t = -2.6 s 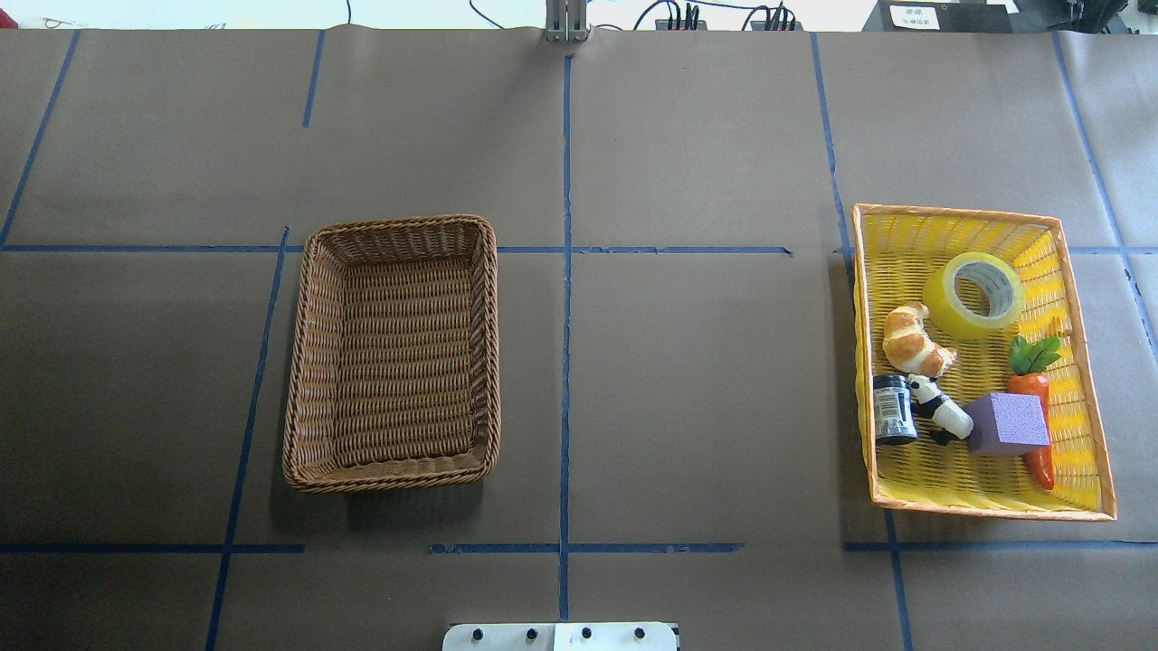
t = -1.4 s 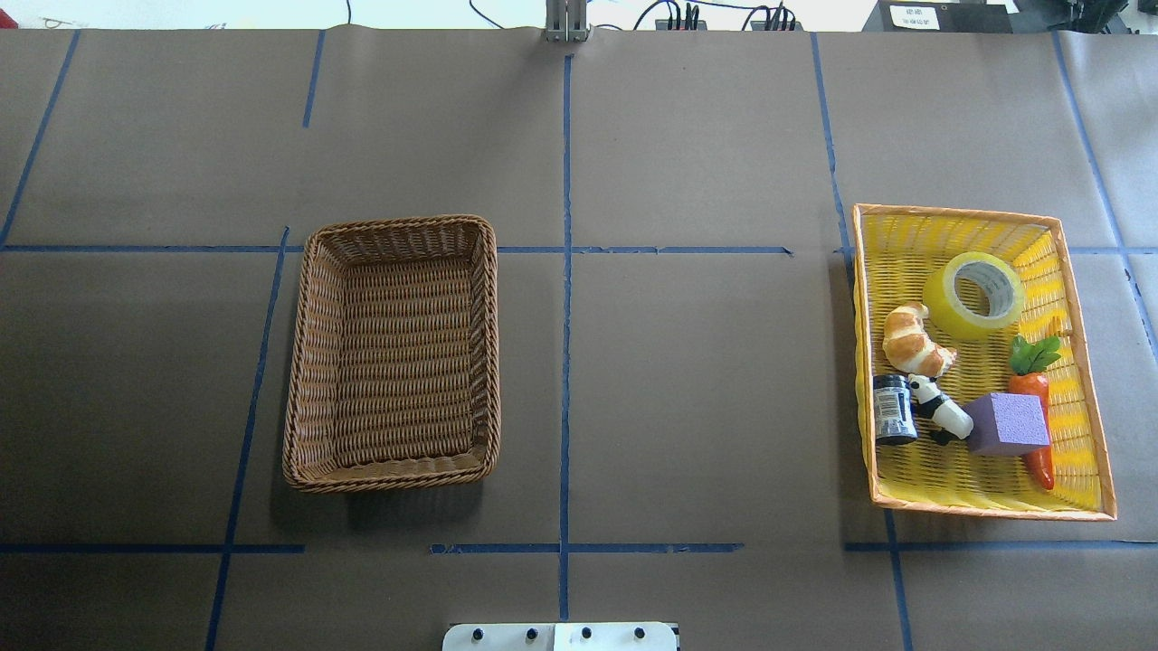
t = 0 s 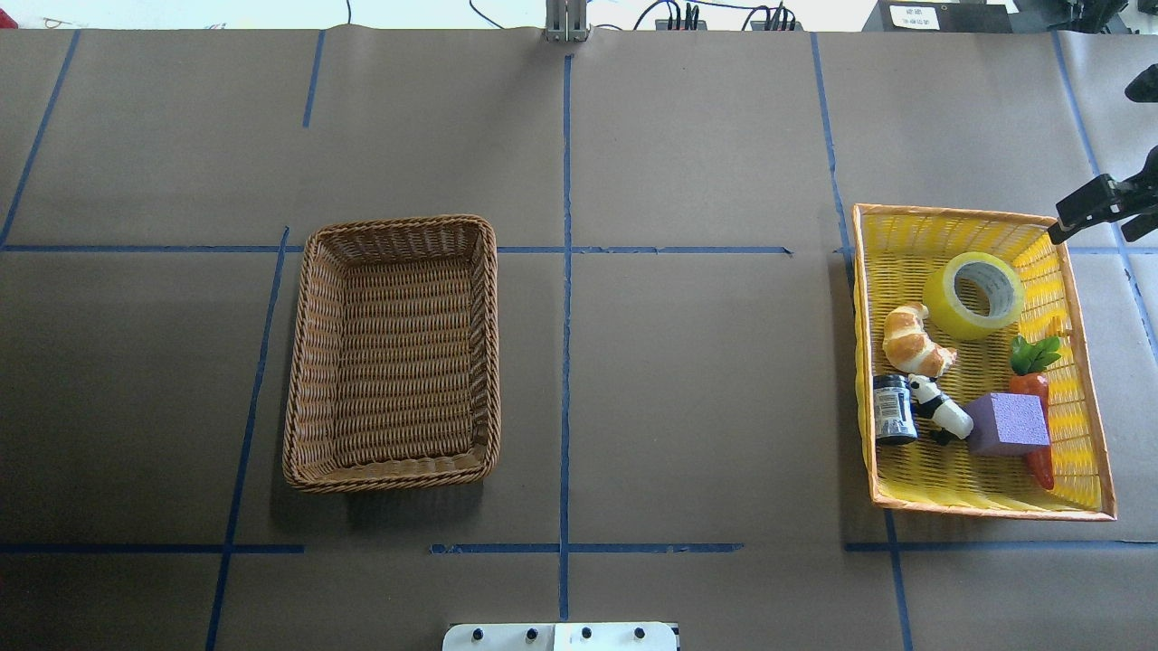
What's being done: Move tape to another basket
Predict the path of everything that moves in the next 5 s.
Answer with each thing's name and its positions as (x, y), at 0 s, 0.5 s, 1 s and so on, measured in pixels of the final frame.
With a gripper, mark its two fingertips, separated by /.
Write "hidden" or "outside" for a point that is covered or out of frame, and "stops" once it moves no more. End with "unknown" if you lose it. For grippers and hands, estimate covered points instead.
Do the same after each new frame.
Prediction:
yellow tape roll: (973, 295) (973, 295) (973, 295) (974, 295) (974, 297) (976, 291) (982, 240) (918, 191) (820, 171) (709, 202) (618, 254)
robot's left gripper: outside outside outside outside outside outside outside outside (42, 212)/(101, 214) (210, 246)/(260, 220) (302, 280)/(333, 232)
robot's right gripper: (1063, 238)/(1132, 235) (1010, 257)/(1077, 256) (986, 281)/(1050, 280) (987, 295)/(1049, 294) (989, 304)/(1037, 303) (1002, 300)/(1016, 299) (1007, 248)/(1020, 249) (945, 200)/(957, 201) (836, 187)/(848, 191) (716, 211)/(726, 219) (622, 278)/(629, 286)

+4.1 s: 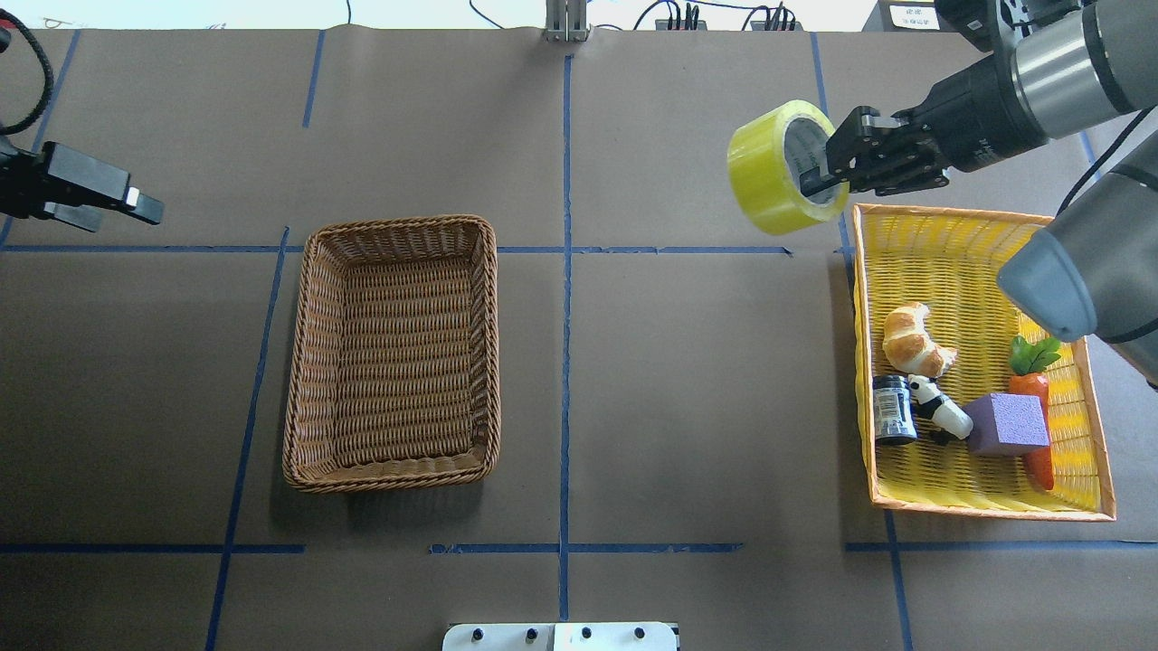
yellow tape roll: (789, 168) (676, 216) (609, 272) (579, 332) (548, 375) (515, 406) (492, 411) (470, 412) (470, 404) (464, 385) (436, 368)
robot's left gripper: (102, 221)/(159, 214) (236, 256)/(284, 225) (329, 293)/(349, 237) (401, 333)/(380, 252) (448, 341)/(420, 245) (456, 351)/(429, 254) (471, 363)/(445, 262) (496, 372)/(470, 274) (511, 359)/(499, 308) (507, 339)/(507, 339) (447, 317)/(447, 316)
robot's right gripper: (807, 188)/(819, 193) (679, 229)/(689, 238) (610, 294)/(617, 302) (587, 342)/(593, 348) (546, 409)/(553, 414) (517, 424)/(524, 429) (497, 423)/(504, 429) (474, 426)/(482, 432) (468, 429)/(482, 437) (470, 427)/(506, 445) (484, 412)/(519, 428)

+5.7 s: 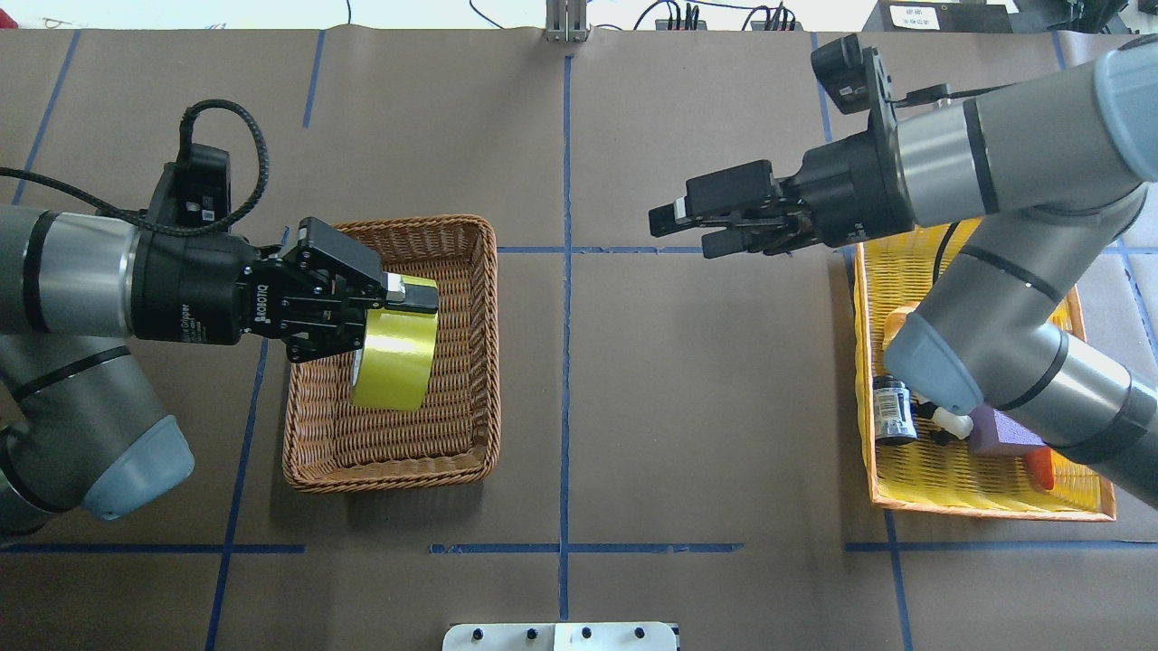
robot's left gripper: (435, 308)/(435, 308) (440, 313)/(440, 313) (438, 309)/(438, 309) (435, 333)/(435, 333) (399, 331)/(433, 334) (288, 271)/(361, 283) (93, 209)/(163, 228) outside outside outside outside
robot's right gripper: (653, 226)/(703, 247) (776, 192)/(833, 207) (894, 198)/(960, 191) (992, 218)/(1062, 207) (1068, 208)/(1142, 196) (1151, 215)/outside outside outside outside stops

